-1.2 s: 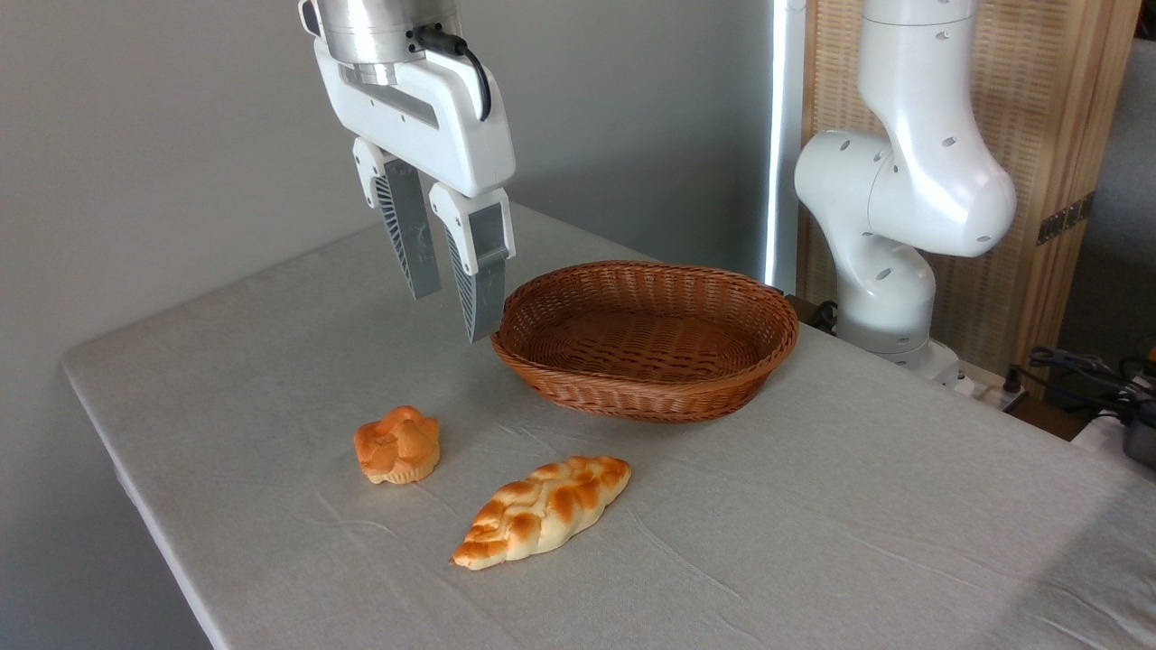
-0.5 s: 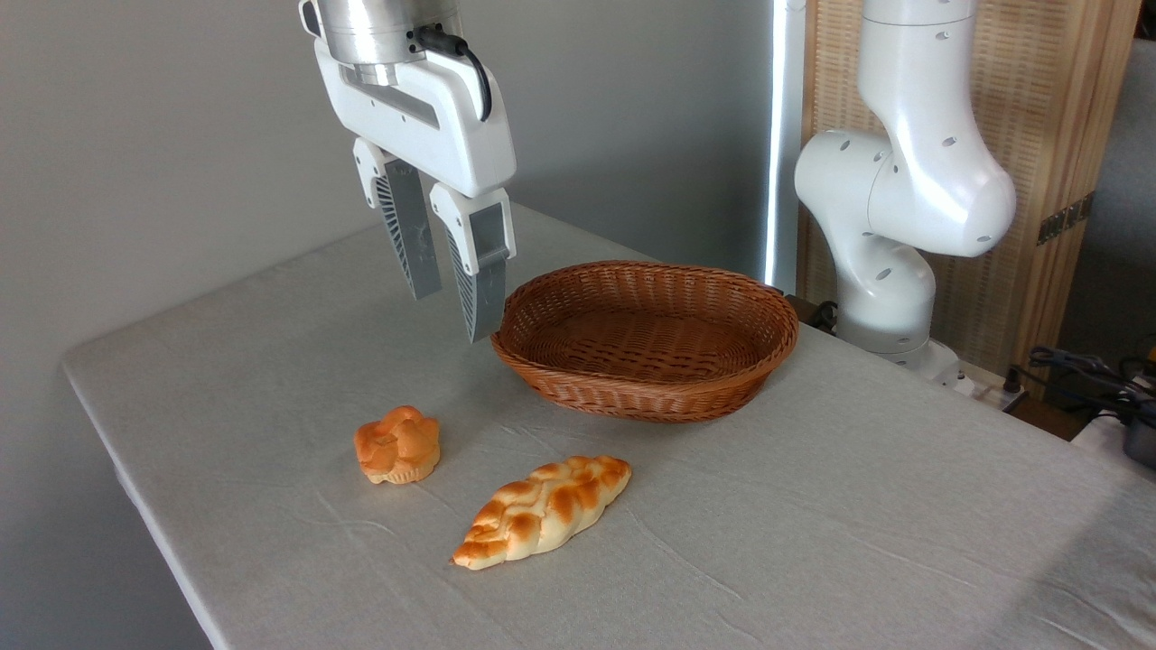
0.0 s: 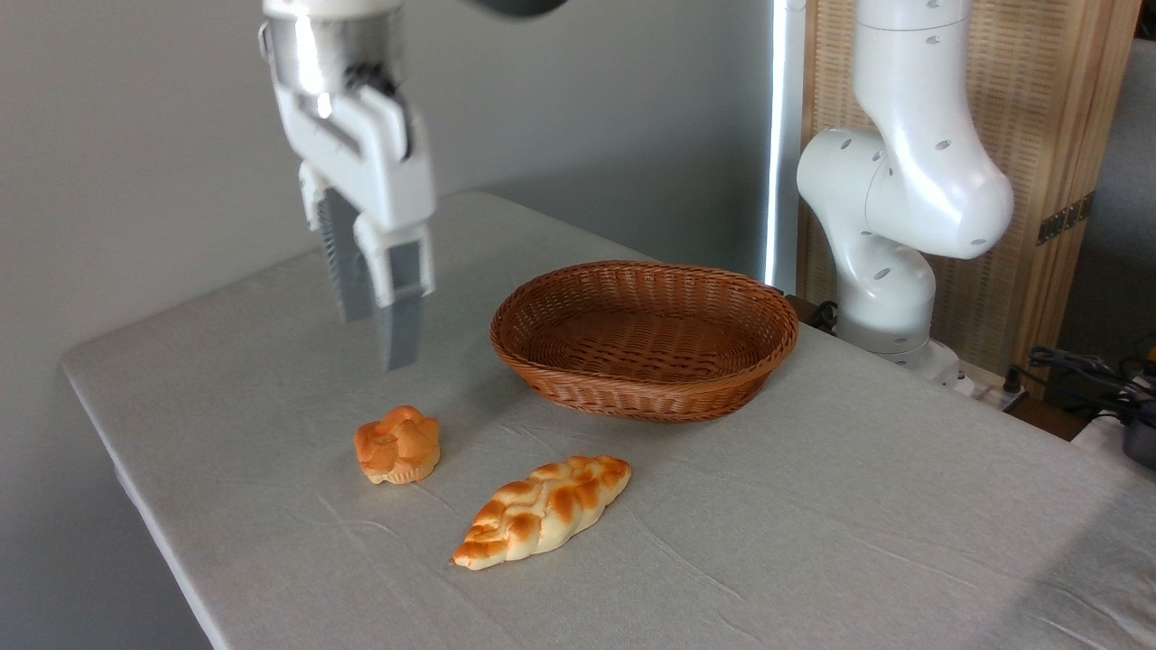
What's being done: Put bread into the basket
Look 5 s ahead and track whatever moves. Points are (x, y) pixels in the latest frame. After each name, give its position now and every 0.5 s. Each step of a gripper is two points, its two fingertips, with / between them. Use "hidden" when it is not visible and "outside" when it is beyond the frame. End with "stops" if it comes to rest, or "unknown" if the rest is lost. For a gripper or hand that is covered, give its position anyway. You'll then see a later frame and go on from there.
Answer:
small round bread roll: (397, 444) (397, 444) (397, 445) (397, 447) (397, 443) (419, 403) (508, 305) (556, 307) (571, 326) (576, 332) (583, 338)
robot gripper: (358, 318)/(399, 367) (362, 374)/(389, 421) (386, 415)/(406, 451) (395, 434)/(410, 460) (397, 434)/(410, 451) (419, 391)/(437, 403) (506, 294)/(526, 303) (555, 295)/(569, 309) (569, 317)/(583, 333) (558, 311)/(580, 334) (520, 294)/(558, 328)

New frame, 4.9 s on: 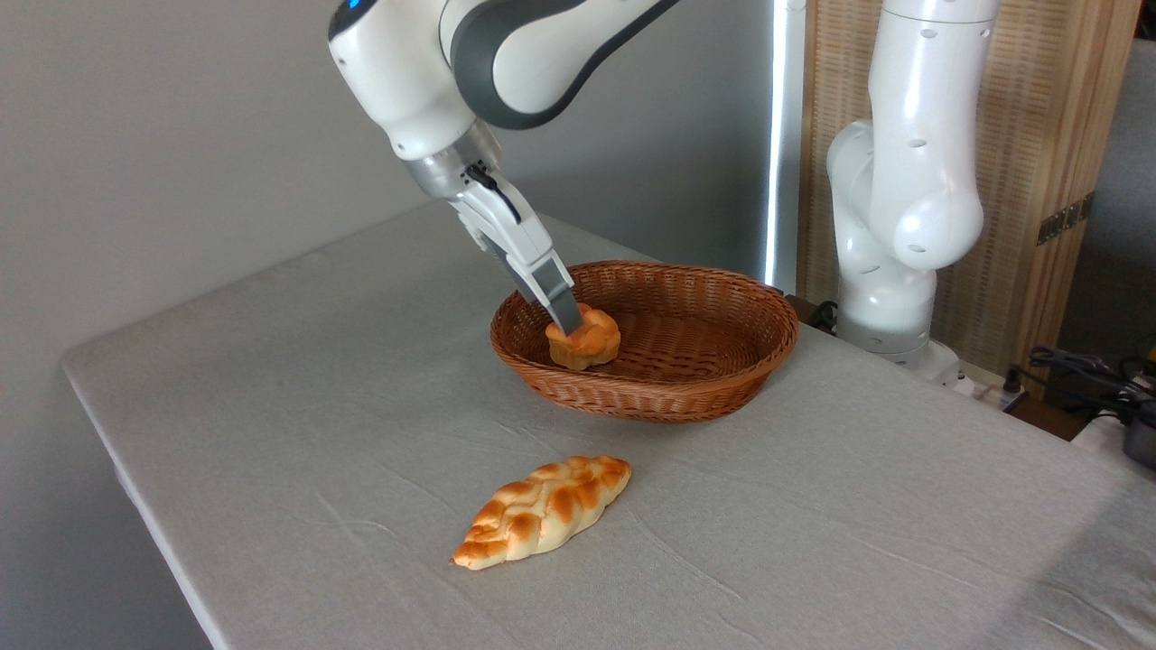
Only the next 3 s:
robot gripper: (544, 300)/(574, 330) (426, 273)/(491, 316) (397, 311)/(462, 348) (417, 314)/(489, 348) (414, 307)/(486, 341) stops

